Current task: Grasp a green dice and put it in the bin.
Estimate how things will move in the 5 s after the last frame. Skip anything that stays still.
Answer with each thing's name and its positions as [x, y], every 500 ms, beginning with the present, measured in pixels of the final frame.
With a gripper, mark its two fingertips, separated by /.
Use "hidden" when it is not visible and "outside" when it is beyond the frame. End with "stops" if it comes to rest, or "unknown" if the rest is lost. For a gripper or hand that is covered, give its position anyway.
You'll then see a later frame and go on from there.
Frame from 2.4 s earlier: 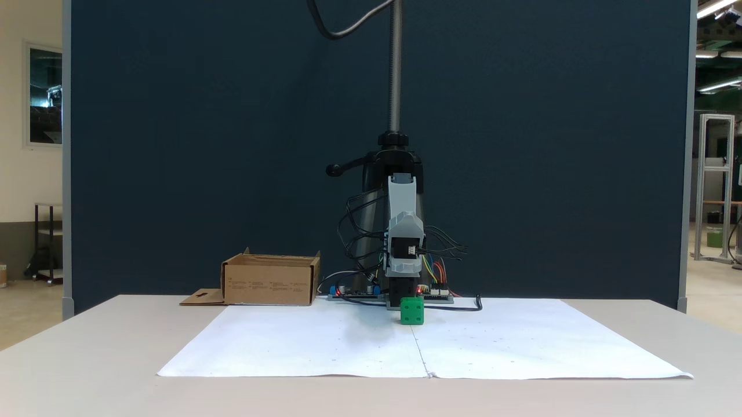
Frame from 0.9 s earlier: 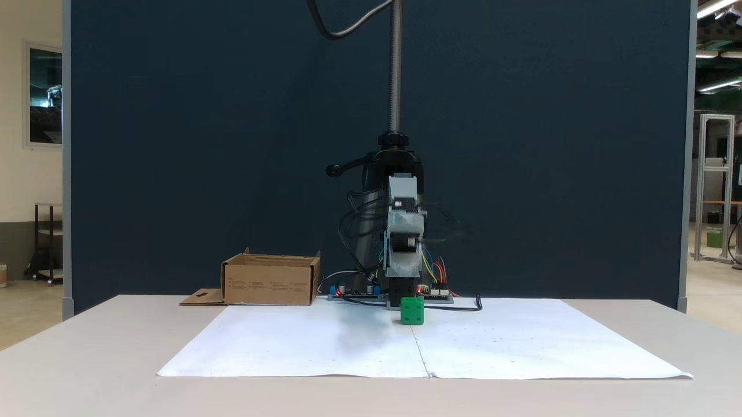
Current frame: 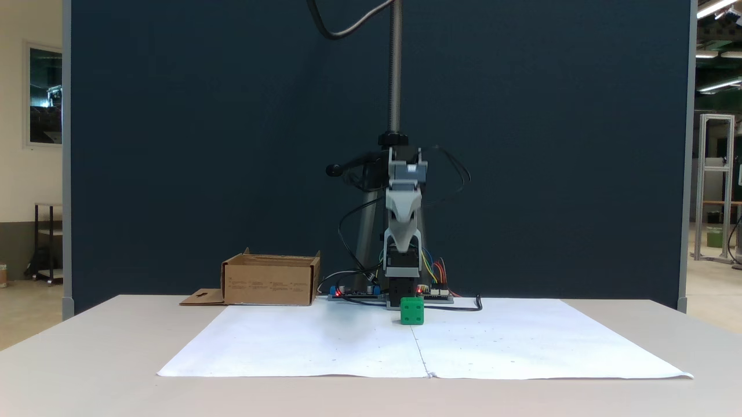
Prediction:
green dice: [412, 310] [412, 310] [412, 310] [412, 310] [412, 310] [412, 310] [412, 310] [412, 310] [412, 310] [411, 310] [395, 297]
gripper: [408, 223]/[407, 244] [408, 242]/[406, 249] [411, 263]/[408, 264] [413, 285]/[410, 280] [413, 296]/[412, 289] [412, 306]/[412, 296] [413, 316]/[414, 309] [413, 320]/[413, 314] [413, 324]/[414, 319] stops

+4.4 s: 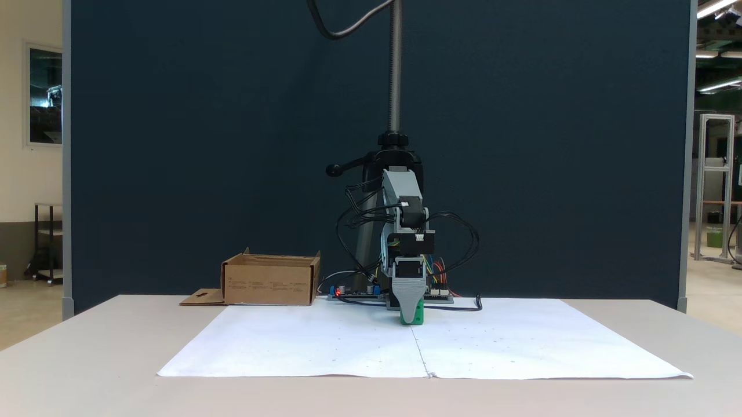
green dice: [412, 310] [410, 310] [334, 245] [292, 210] [281, 228] hidden hidden hidden hidden hidden hidden
gripper: [415, 325]/[415, 322] [416, 325]/[416, 323] [330, 245]/[341, 258] [269, 214]/[285, 222] [255, 225]/[271, 230] [256, 263]/[271, 264] [238, 257]/[266, 261] [241, 209]/[268, 222] [269, 209]/[296, 225] [325, 220]/[337, 244] [354, 173]/[357, 212]

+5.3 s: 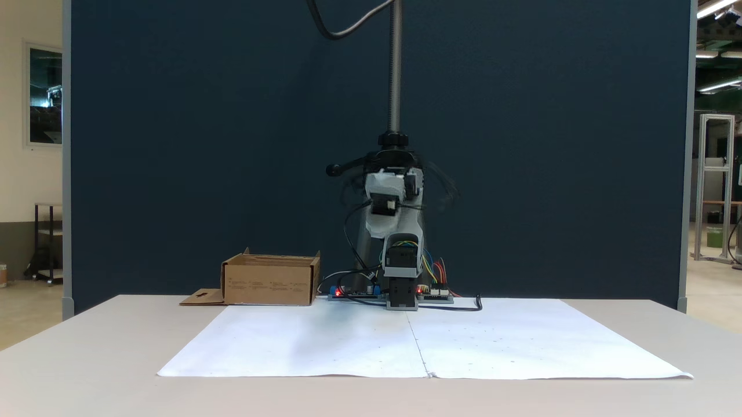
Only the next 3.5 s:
gripper: [380, 172]/[378, 212] [399, 224]/[396, 261] [407, 228]/[403, 267] [412, 198]/[408, 236] [412, 186]/[408, 222] [412, 186]/[408, 222] [414, 197]/[411, 235] [414, 209]/[410, 247]

